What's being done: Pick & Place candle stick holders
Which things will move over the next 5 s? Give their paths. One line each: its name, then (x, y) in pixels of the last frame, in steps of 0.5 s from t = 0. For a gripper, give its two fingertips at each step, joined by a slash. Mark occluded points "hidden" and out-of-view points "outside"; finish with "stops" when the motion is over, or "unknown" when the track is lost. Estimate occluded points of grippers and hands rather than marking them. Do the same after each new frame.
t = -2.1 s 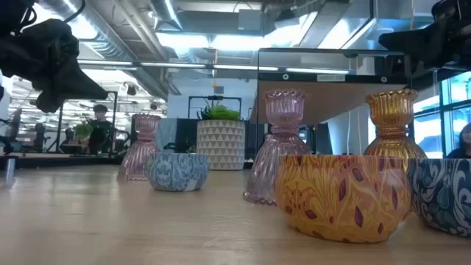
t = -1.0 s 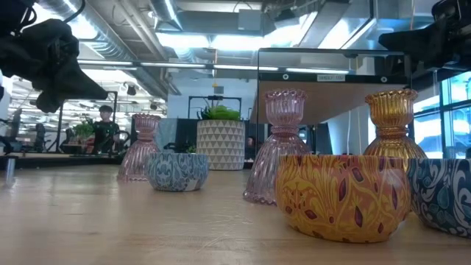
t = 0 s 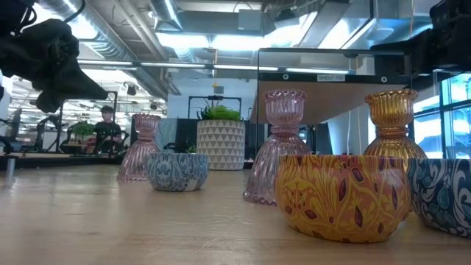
robot's left gripper: (106, 96)/(106, 95) (106, 96)/(106, 95) (116, 69)/(117, 68) (120, 42)/(120, 41) (121, 38)/(121, 38) (120, 40)/(120, 40) (123, 50)/(123, 50) (124, 53)/(124, 53) (121, 49)/(121, 48) (118, 51)/(118, 51) (116, 53)/(116, 52)
robot's right gripper: (369, 51)/(369, 51) (375, 34)/(375, 34) outside outside outside outside outside outside (455, 93)/outside outside outside

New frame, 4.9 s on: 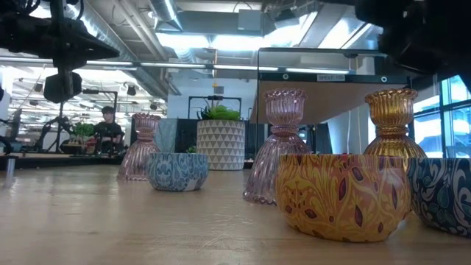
dark blue floral candle tin: (450, 197) (450, 197) (450, 197) (450, 197) (452, 197) (458, 197) (465, 194) (464, 176) hidden hidden hidden
robot's right gripper: outside outside outside outside outside outside outside outside outside outside (304, 25)/(304, 25)

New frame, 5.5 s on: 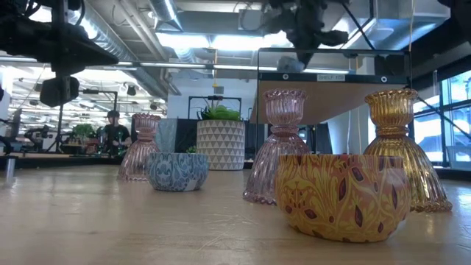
robot's left gripper: (116, 60)/(116, 60) (121, 66)/(121, 65) (122, 67)/(122, 67) (122, 67)/(122, 66) (122, 67)/(122, 66) (121, 67)/(121, 67) (120, 67)/(120, 67) (116, 63)/(116, 62) (96, 46)/(96, 45) (91, 33)/(90, 33) (86, 31)/(86, 30)
robot's right gripper: (301, 71)/(301, 71) (314, 88)/(314, 88) (310, 99)/(310, 99) (313, 104)/(313, 104) (313, 106)/(315, 106) (306, 99)/(310, 99) (278, 53)/(283, 57) outside outside outside outside

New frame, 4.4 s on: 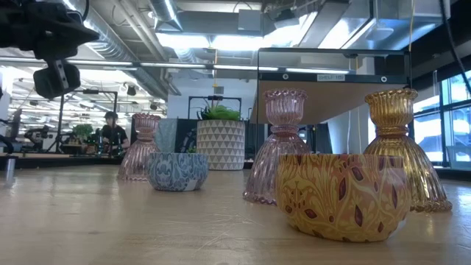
robot's left gripper: (92, 34)/(92, 34) (84, 29)/(84, 28) (81, 28)/(81, 27) (81, 28)/(81, 27) (79, 27)/(79, 27) (80, 28)/(79, 27) (74, 25)/(74, 24) (73, 29)/(73, 28) (74, 30)/(74, 29) (77, 31)/(77, 31) (78, 32)/(77, 31)
robot's right gripper: outside outside outside outside outside outside outside (205, 6)/(232, 26) (219, 12)/(252, 34) outside/(341, 9) outside

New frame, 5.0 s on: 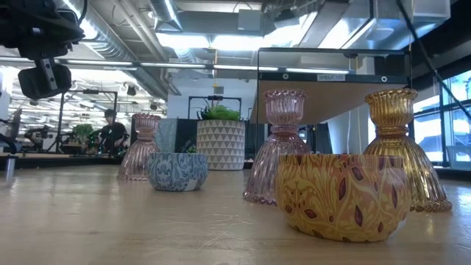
robot's left gripper: (78, 32)/(77, 31) (82, 34)/(81, 33) (81, 33)/(80, 33) (76, 35)/(76, 34) (77, 36)/(77, 35) (79, 37)/(78, 36) (81, 38)/(80, 37) stops
robot's right gripper: outside outside outside (267, 6)/(287, 38) (267, 21)/(266, 43) (274, 70)/(272, 82) (281, 83)/(282, 89) (287, 112)/(290, 115) (283, 113)/(286, 115) (279, 114)/(282, 115) (277, 113)/(280, 114)

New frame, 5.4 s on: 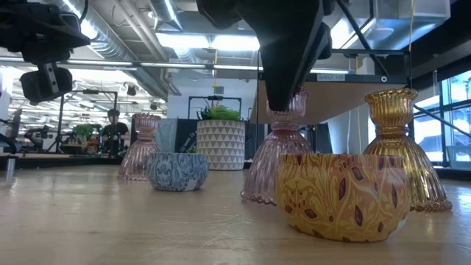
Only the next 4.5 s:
pink glass candlestick holder: (285, 148) (283, 146) (280, 144) (267, 141) (249, 127) (221, 77) (220, 53) (255, 48) (277, 58) (286, 68)
orange floral candle tin: (343, 197) (343, 197) (343, 197) (351, 199) (358, 201) stops
robot's left gripper: (83, 40)/(83, 39) (84, 40)/(84, 39) (85, 41)/(85, 40) (86, 41)/(86, 40) (86, 41)/(86, 40) (88, 42)/(88, 42) (92, 44)/(92, 44) (102, 53)/(102, 52) (110, 64)/(110, 63) (112, 70)/(112, 69)
robot's right gripper: (276, 112)/(279, 114) (276, 111)/(280, 113) (271, 110)/(275, 113) (266, 99)/(269, 102) (261, 86)/(263, 88) (235, 28)/(238, 32) (233, 20)/(234, 23) (271, 23)/(272, 25) (278, 38)/(279, 39) (291, 67)/(291, 67)

